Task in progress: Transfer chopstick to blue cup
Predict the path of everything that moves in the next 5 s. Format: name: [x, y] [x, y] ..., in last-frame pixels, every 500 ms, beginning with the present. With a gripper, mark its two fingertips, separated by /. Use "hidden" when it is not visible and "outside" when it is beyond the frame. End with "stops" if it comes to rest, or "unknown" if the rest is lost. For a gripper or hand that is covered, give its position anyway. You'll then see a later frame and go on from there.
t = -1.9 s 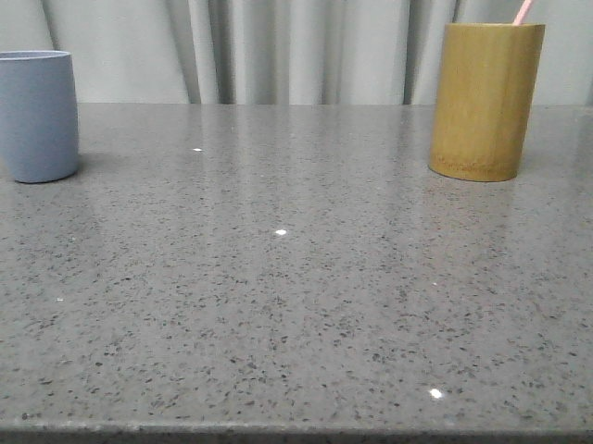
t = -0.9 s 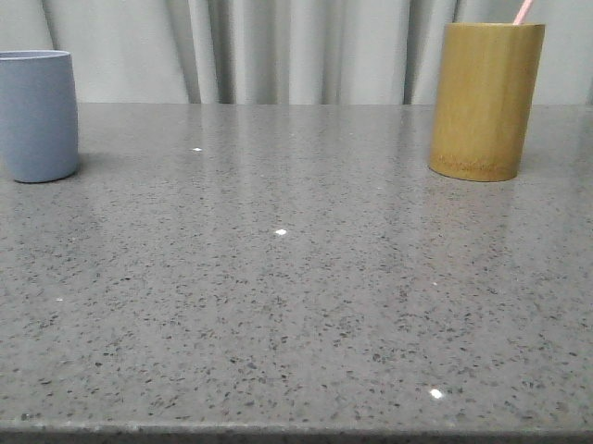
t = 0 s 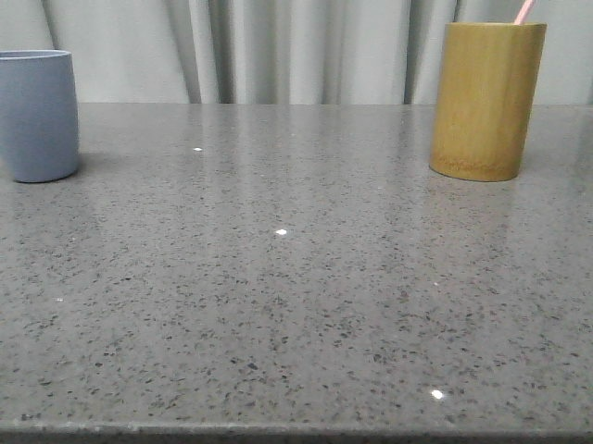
blue cup: [33, 116] [33, 116] [33, 116] [33, 116] [33, 116] [33, 116] [33, 115] [50, 79] [165, 42] [255, 76] [270, 107]
black gripper: outside outside outside outside [0, 6]/[3, 4] [0, 45]/[9, 43] [0, 68]/[3, 66] outside outside [225, 74]/[236, 71] [223, 64]/[246, 61]

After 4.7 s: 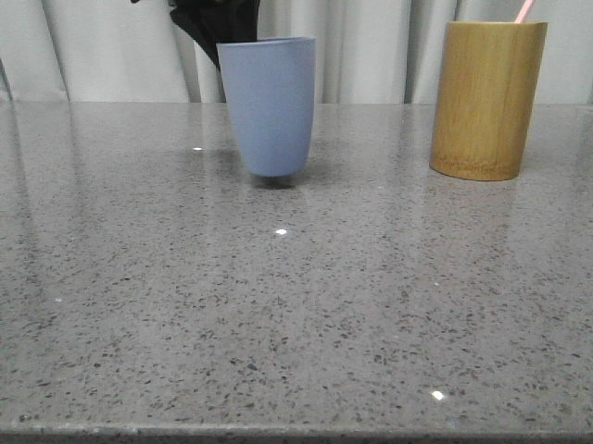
blue cup: [270, 105] [270, 109] [270, 113] stops
black gripper: [225, 74]/[236, 71] [222, 58]/[253, 55] [219, 41]/[269, 38] [216, 25]/[285, 21] outside outside outside outside outside outside outside

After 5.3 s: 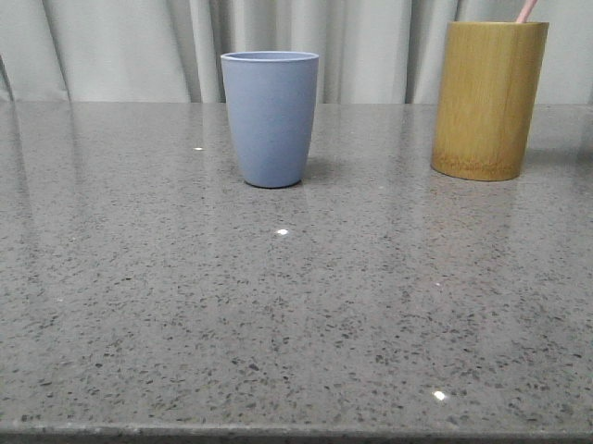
pink chopstick: [517, 30] [517, 28] [542, 9] [457, 15] [373, 21] [288, 27] [277, 33] [265, 39] [258, 43] stops
bamboo holder: [485, 101] [485, 101] [500, 101] stops

